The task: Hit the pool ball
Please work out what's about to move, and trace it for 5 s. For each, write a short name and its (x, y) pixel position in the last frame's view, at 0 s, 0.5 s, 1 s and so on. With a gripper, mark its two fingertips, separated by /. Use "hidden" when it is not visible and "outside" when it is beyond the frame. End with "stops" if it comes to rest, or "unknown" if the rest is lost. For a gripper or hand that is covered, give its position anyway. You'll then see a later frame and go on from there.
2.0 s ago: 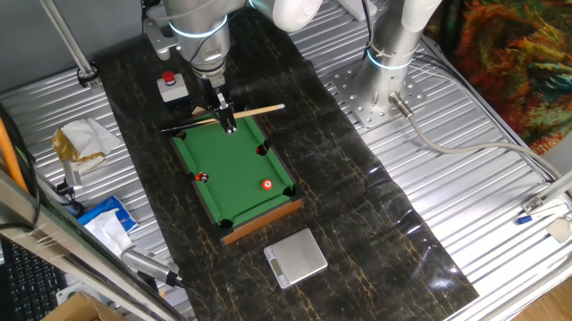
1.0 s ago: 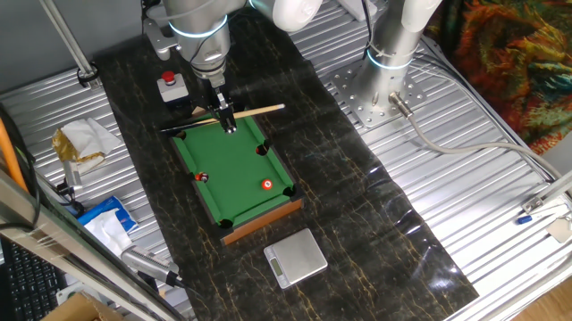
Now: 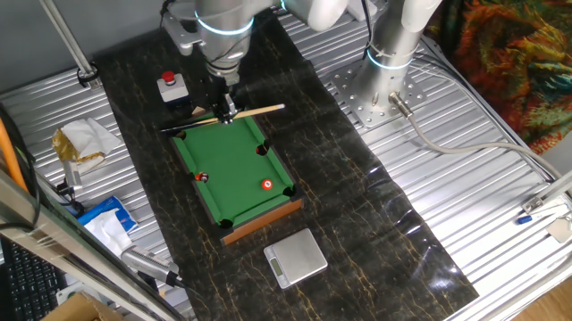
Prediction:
wooden pool cue with black handle: (222, 119) (222, 119) (222, 119) (222, 119) (222, 119) (222, 119) (222, 119) (222, 119) (223, 121) (223, 122) (211, 110)
gripper: (226, 126)/(215, 111) (212, 117)/(211, 114) (194, 104)/(194, 104) (193, 113)/(191, 104) (182, 118)/(180, 106) (184, 122)/(182, 110) (183, 128)/(181, 116) (179, 132)/(177, 120) (182, 137)/(180, 125) (187, 133)/(186, 127) (181, 124)/(181, 120)

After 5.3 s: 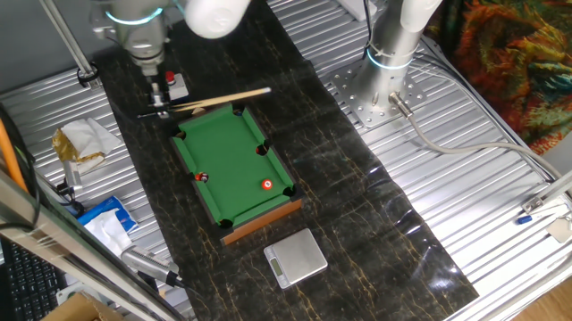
wooden pool cue with black handle: (204, 103) (198, 103) (196, 103) (195, 100) (193, 96) (192, 94) (193, 98) (197, 107) (198, 111) (199, 115) (200, 117)
gripper: (165, 114)/(164, 109) (157, 114)/(156, 109) (156, 114)/(156, 110) (155, 113)/(154, 108) (155, 113)/(153, 108) (156, 113)/(153, 108) (155, 115)/(154, 110) (157, 121)/(156, 116) (159, 125)/(158, 120) (160, 128)/(159, 123) (161, 130)/(160, 125)

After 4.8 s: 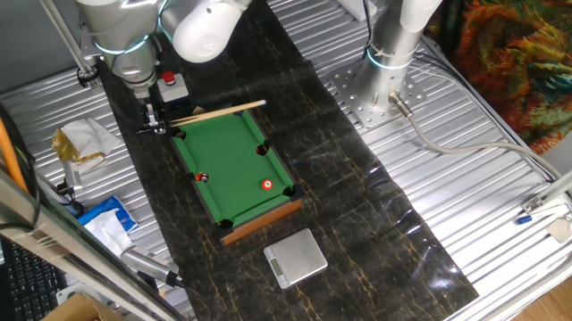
wooden pool cue with black handle: (200, 117) (200, 118) (200, 118) (200, 118) (204, 124) (211, 123) stops
gripper: (161, 129)/(160, 124) (161, 130)/(160, 125) (161, 130)/(160, 125) (161, 130)/(160, 125) (165, 135)/(164, 131) (173, 136)/(172, 131) (172, 137)/(171, 130) (168, 136)/(163, 124) (166, 130)/(158, 122) (161, 125)/(161, 125) (162, 124)/(157, 125)

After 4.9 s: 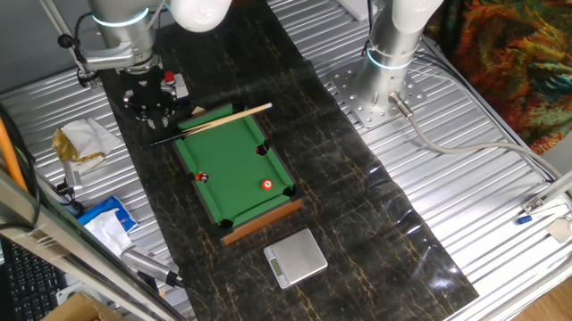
gripper: (161, 125)/(159, 125) (161, 123)/(157, 125) (156, 123)/(156, 123) (151, 126)/(151, 126) (151, 131)/(151, 131) (159, 134)/(159, 134) (161, 132)/(161, 138) (163, 134)/(164, 144) (166, 135)/(167, 146) (172, 136)/(172, 143) (174, 138)/(174, 143)

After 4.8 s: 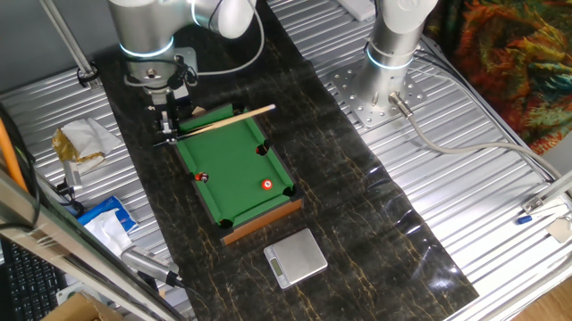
wooden pool cue with black handle: (214, 126) (217, 130) (217, 131) (211, 128) (200, 128) (190, 132) (186, 134) (183, 131) (181, 134) (183, 140) (185, 147)
gripper: (173, 137)/(173, 143) (177, 137)/(177, 143) (175, 138)/(175, 142) (169, 128)/(168, 133) (159, 117)/(157, 122) (151, 110)/(147, 114) (148, 107)/(144, 111) (144, 106)/(140, 110) (144, 111)/(140, 115) (146, 115)/(142, 119) (147, 122)/(143, 127)

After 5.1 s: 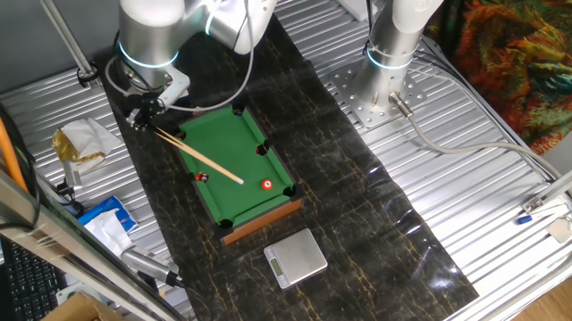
wooden pool cue with black handle: (185, 148) (188, 146) (188, 146) (185, 147) (186, 147) (186, 141) (188, 141) (191, 149) (200, 153) (205, 155) (209, 152)
gripper: (147, 122)/(143, 127) (148, 121)/(144, 126) (147, 121)/(144, 126) (148, 121)/(144, 126) (148, 121)/(144, 125) (145, 118)/(142, 123) (147, 119)/(144, 124) (151, 125)/(147, 129) (159, 127)/(155, 132) (166, 125)/(162, 129) (168, 123)/(165, 127)

